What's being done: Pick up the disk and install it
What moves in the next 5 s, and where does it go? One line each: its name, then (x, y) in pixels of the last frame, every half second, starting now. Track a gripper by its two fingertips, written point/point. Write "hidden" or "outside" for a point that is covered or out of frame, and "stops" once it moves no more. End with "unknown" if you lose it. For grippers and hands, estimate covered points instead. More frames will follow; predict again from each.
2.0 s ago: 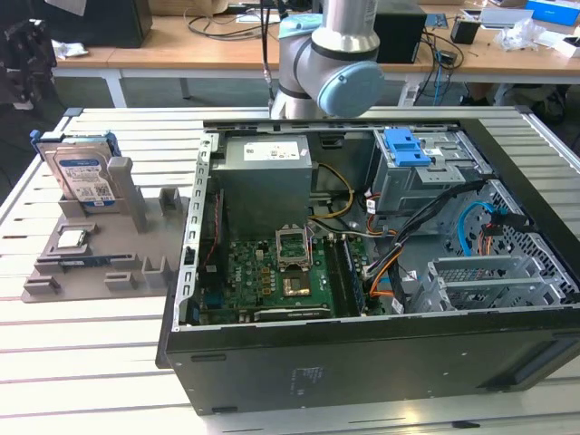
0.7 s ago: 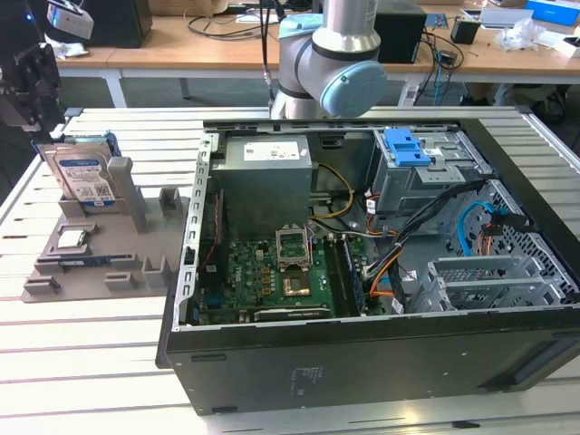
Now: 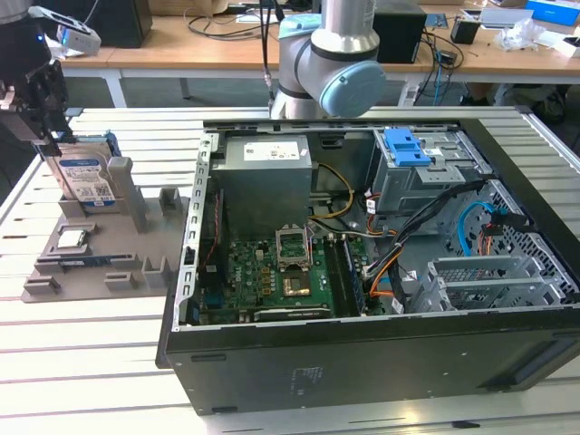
black robot gripper: (52, 156)/(61, 141) (57, 163)/(66, 148) (61, 167)/(69, 152) (62, 168)/(69, 153) (62, 169)/(69, 154) (63, 170)/(70, 155) stops

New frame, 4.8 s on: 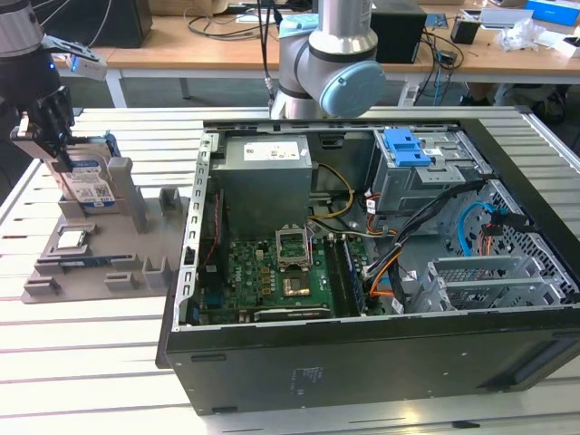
hard disk in blue caddy: (84, 173) (84, 173) (84, 172) (83, 171) (81, 166) (78, 160) (75, 154) (73, 148) (71, 142) (68, 137) (65, 129)
black robot gripper: (63, 171)/(69, 159) (63, 171)/(69, 159) (63, 171)/(69, 158) (63, 169)/(68, 157) (59, 164)/(65, 151) (55, 158)/(62, 145) (52, 151)/(58, 138) (48, 144)/(55, 132) (45, 138)/(51, 125) (41, 131)/(48, 119) (37, 124)/(44, 111)

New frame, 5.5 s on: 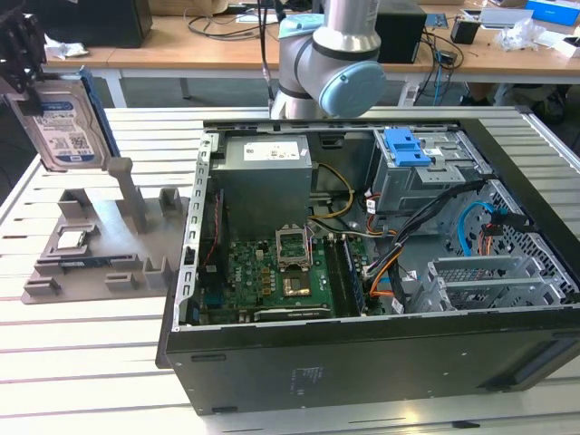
hard disk in blue caddy: (62, 121) (58, 114) (55, 105) (52, 95) (48, 86) (45, 76) (41, 67) (35, 54) (30, 43) (26, 33) (23, 24)
black robot gripper: (33, 115)/(39, 102) (28, 105)/(34, 93) (23, 95)/(30, 84) (18, 85)/(24, 73) (12, 74)/(19, 63) (7, 64)/(14, 53) (3, 53)/(8, 42) (0, 41)/(3, 31) outside outside outside

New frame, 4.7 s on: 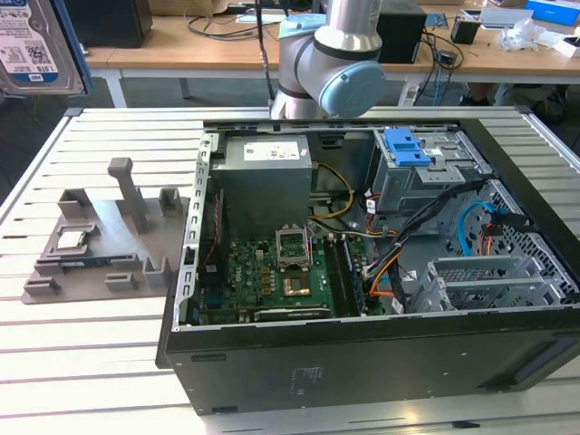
hard disk in blue caddy: (24, 29) (22, 21) (28, 17) (39, 16) (62, 16) (88, 16) (110, 15) (129, 16) (145, 17) (160, 18) (176, 20)

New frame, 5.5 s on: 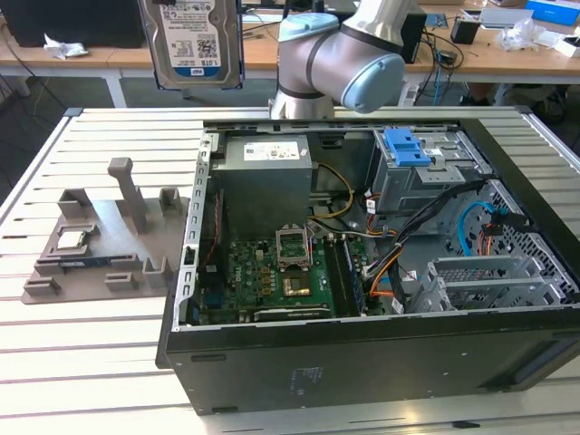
hard disk in blue caddy: (191, 21) (200, 24) (209, 27) (218, 28) (228, 30) (249, 29) (271, 29) (291, 29) (310, 29) (330, 29) (351, 29)
black robot gripper: (164, 4)/(168, 0) (174, 7)/(177, 0) (183, 9)/(186, 0) (192, 10)/(195, 0) (203, 11)/(205, 1) (224, 11)/(226, 1) (247, 12)/(248, 2) (268, 12)/(269, 2) (290, 12)/(290, 2) (311, 13)/(310, 2) (334, 13)/(333, 2)

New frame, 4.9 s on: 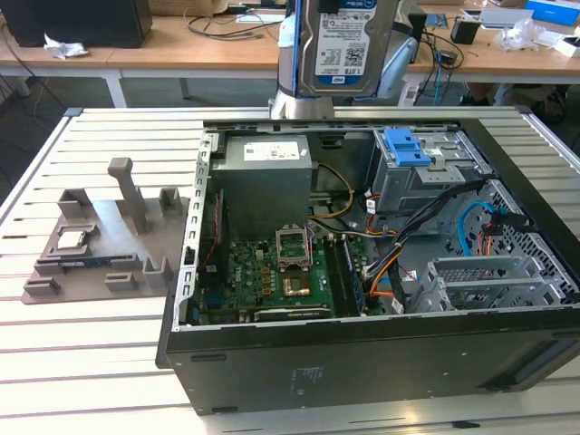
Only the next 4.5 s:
hard disk in blue caddy: (345, 29) (370, 29) (394, 29) (417, 29) (427, 34) (435, 40) (442, 46) (448, 51) (452, 56) (456, 59)
black robot gripper: (328, 13)/(327, 2) (356, 13)/(354, 2) (382, 14)/(379, 3) (406, 14)/(401, 4) (418, 19)/(413, 7) (426, 24)/(421, 12) (435, 29)/(430, 17) (442, 34)/(437, 21) (447, 38)/(441, 25) (451, 42)/(444, 28)

